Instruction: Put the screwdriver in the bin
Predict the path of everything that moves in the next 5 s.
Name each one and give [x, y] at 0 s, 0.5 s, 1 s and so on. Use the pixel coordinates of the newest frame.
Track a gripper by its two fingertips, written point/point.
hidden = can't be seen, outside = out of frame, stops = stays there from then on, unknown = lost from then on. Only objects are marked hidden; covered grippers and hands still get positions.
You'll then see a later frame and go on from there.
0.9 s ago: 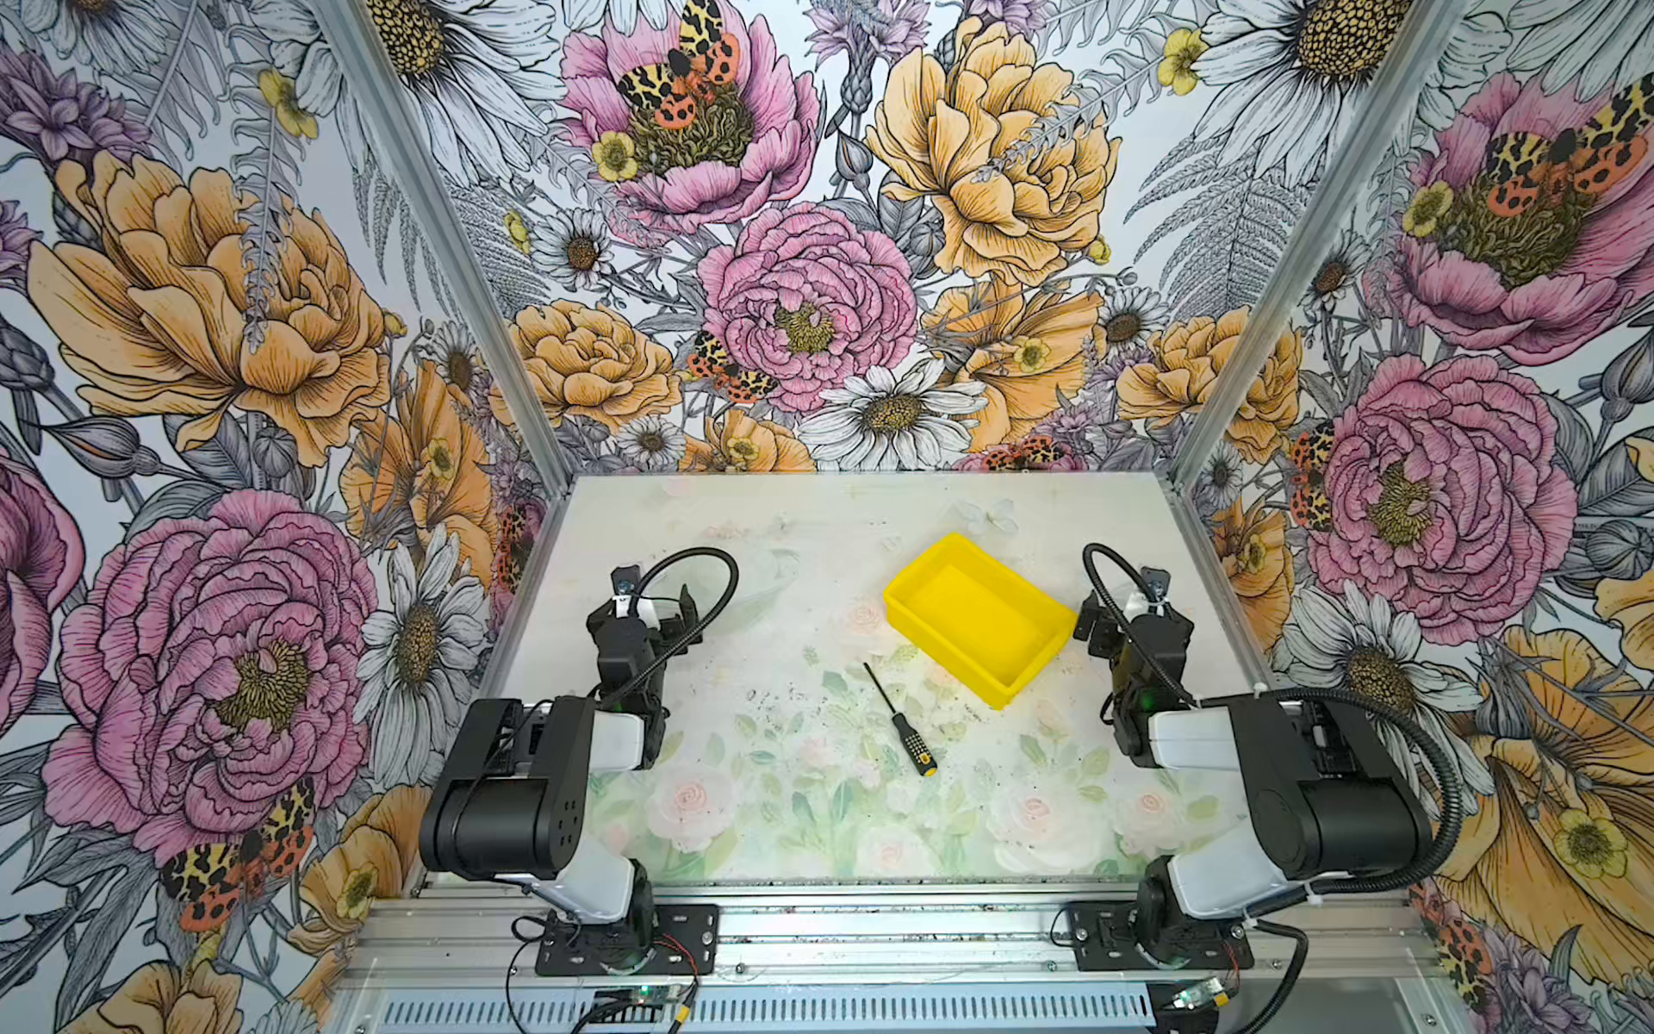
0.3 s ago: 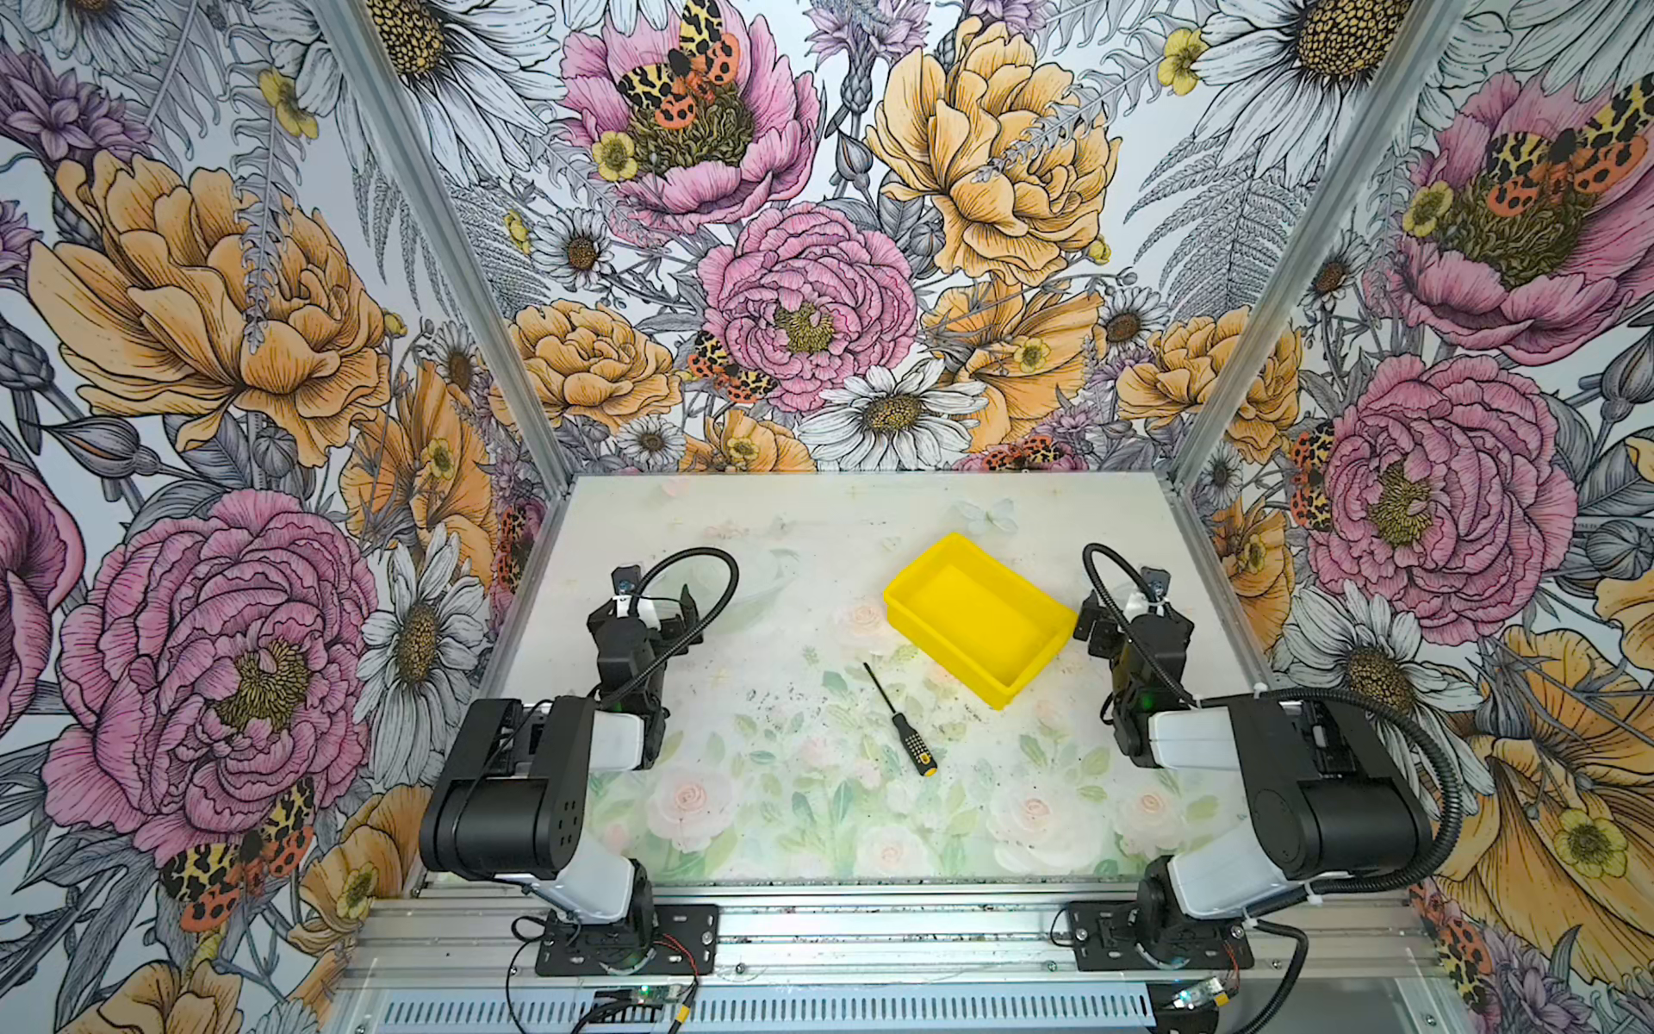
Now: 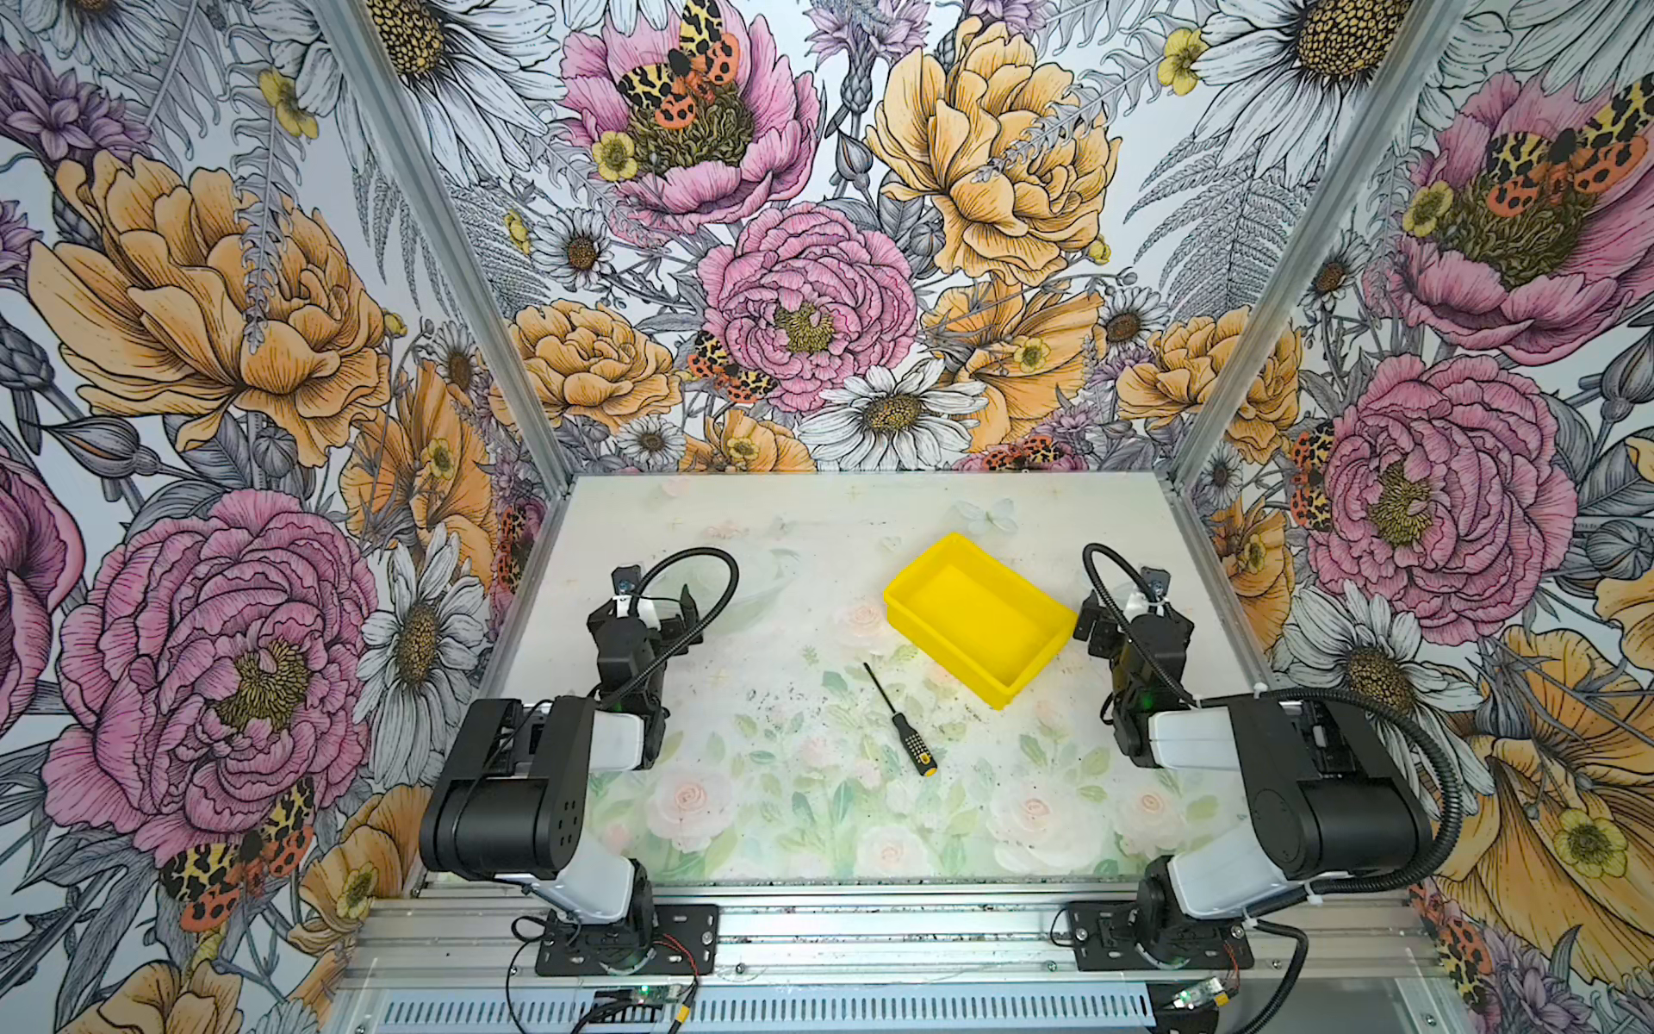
black and yellow screwdriver: [902, 724] [902, 724] [902, 724] [902, 724] [902, 724] [902, 724] [902, 724] [902, 724] [894, 726] [896, 671] [929, 594]
left gripper: [605, 607]/[685, 589] [594, 600]/[677, 579] [602, 580]/[680, 566] [718, 598]/[757, 607] [785, 628]/[816, 649] [794, 667]/[831, 690] [786, 682]/[827, 706] [778, 688]/[819, 708] [775, 685]/[817, 708] [779, 673]/[820, 691] [804, 652]/[845, 666]
right gripper: [1088, 602]/[1158, 610] [1093, 597]/[1163, 605] [1095, 567]/[1161, 577] [1005, 620]/[1052, 623] [929, 692]/[969, 686] [895, 748]/[937, 733] [889, 773]/[930, 752] [897, 768]/[928, 752] [902, 760]/[923, 750] [910, 718]/[931, 708] [946, 650]/[966, 642]

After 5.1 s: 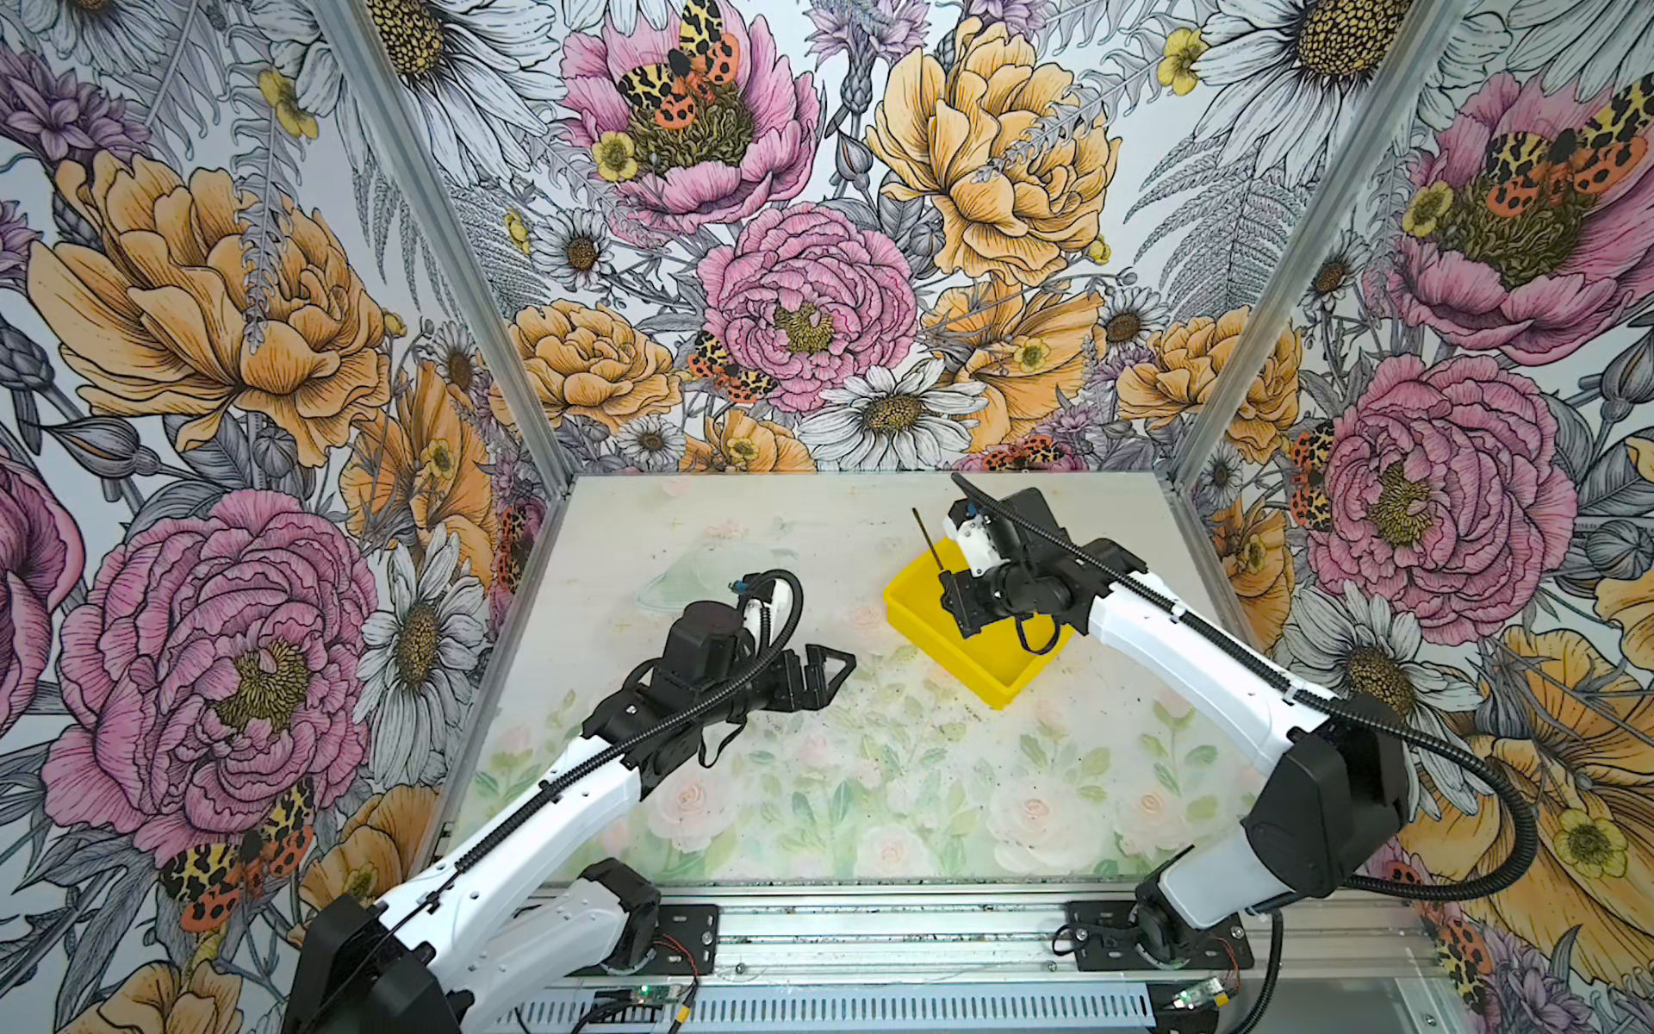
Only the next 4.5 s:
black and yellow screwdriver: [943, 574] [985, 592] [987, 607] stops
left gripper: [814, 646]/[855, 659] [876, 620]/[912, 641] [910, 615]/[941, 638] [910, 618]/[941, 641] [907, 613]/[936, 636] [816, 612]/[859, 627] [625, 622]/[699, 623] [600, 623]/[682, 605] stops
right gripper: [959, 631]/[979, 623] [995, 631]/[1016, 623] [995, 638]/[1016, 631] [988, 636]/[1008, 628] [982, 629]/[1015, 621] [1013, 617]/[1055, 617] [1084, 636]/[1141, 641] [1088, 615]/[1155, 623] stops

